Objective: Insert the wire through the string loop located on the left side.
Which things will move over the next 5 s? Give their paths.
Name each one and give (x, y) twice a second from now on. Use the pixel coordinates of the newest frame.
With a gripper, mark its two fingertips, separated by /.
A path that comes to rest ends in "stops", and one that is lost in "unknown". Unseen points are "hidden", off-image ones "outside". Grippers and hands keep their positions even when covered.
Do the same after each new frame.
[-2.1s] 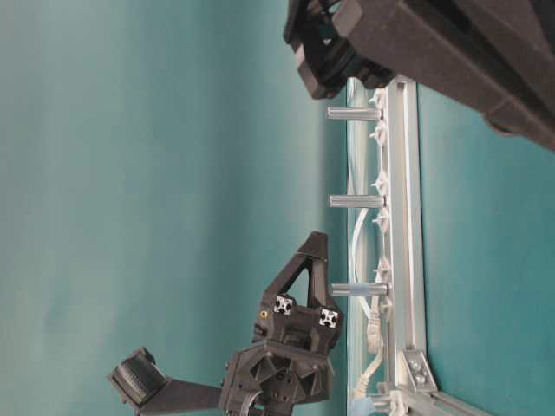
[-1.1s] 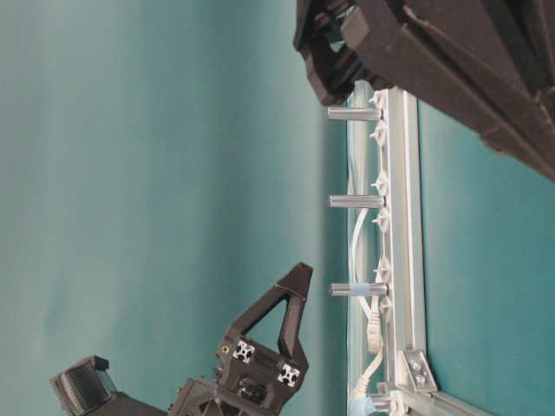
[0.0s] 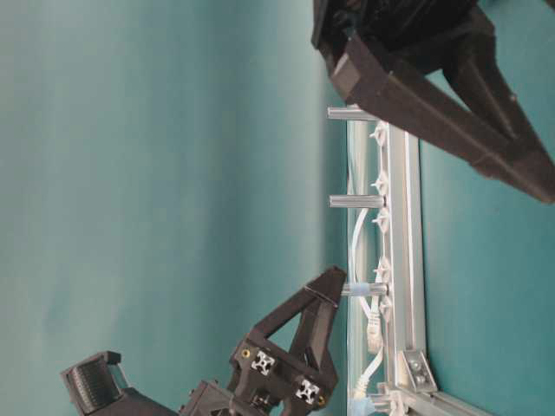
left gripper: (343, 271)/(335, 266) (350, 274)/(343, 269) (343, 311)/(335, 305) (338, 397)/(330, 392) outside outside outside outside outside outside outside
right gripper: (553, 195)/(553, 130) (553, 217)/(553, 152) (553, 225)/(553, 160) (553, 247)/(553, 182) (553, 253)/(553, 194) (553, 253)/(553, 216) (553, 239)/(553, 234) (553, 238)/(553, 234) (553, 230)/(553, 226) (553, 237)/(553, 232) (553, 230)/(553, 225)

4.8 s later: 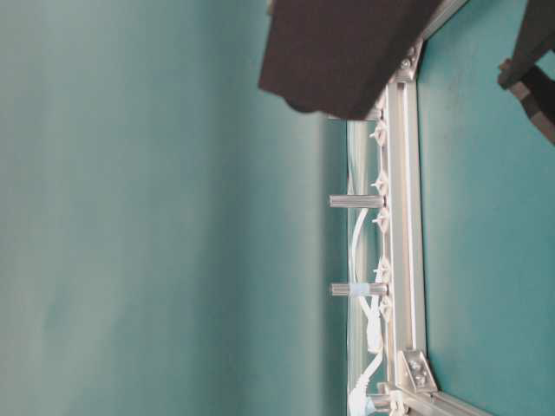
black USB wire: hidden hidden hidden hidden hidden hidden (548, 165) (548, 165) (543, 178) (537, 199) (532, 220)
right gripper: (553, 234)/(553, 230) (553, 223)/(553, 219) (553, 206)/(553, 202) (553, 196)/(553, 192) (553, 208)/(553, 205) (553, 219)/(553, 218) (553, 230)/(553, 231) (553, 231)/(553, 231) (552, 243)/(553, 244) (551, 301)/(553, 303) (550, 373)/(553, 374)

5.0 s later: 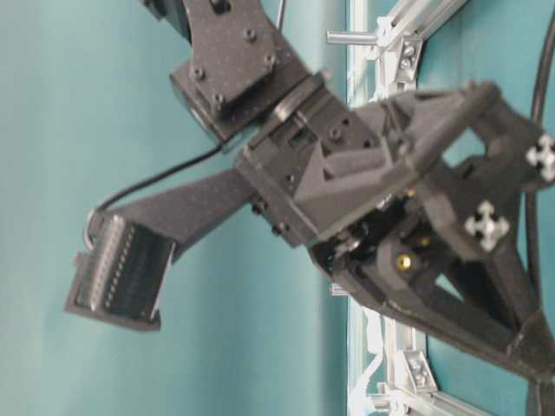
black USB wire: (532, 221) (535, 231) (538, 236) (539, 238) (539, 238) (539, 238) (538, 238) (535, 234) (530, 209) (538, 228) (541, 243)
right gripper: (550, 374)/(553, 376) (550, 408)/(553, 408) (551, 414)/(553, 414) (552, 414)/(553, 414) (552, 414)/(553, 414) (551, 414)/(553, 414) (550, 414)/(553, 414) (550, 414)/(553, 414) (548, 414)/(553, 414) (538, 414)/(553, 414) (523, 414)/(553, 414)

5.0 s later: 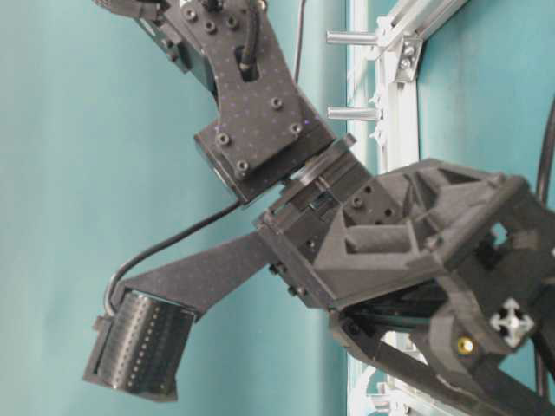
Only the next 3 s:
black USB wire: (541, 243) (541, 243) (550, 346) (553, 403) (552, 399) hidden hidden
right gripper: (523, 414)/(553, 414) (527, 414)/(553, 414) (531, 414)/(553, 414) (548, 406)/(553, 414) (553, 385)/(553, 401) stops

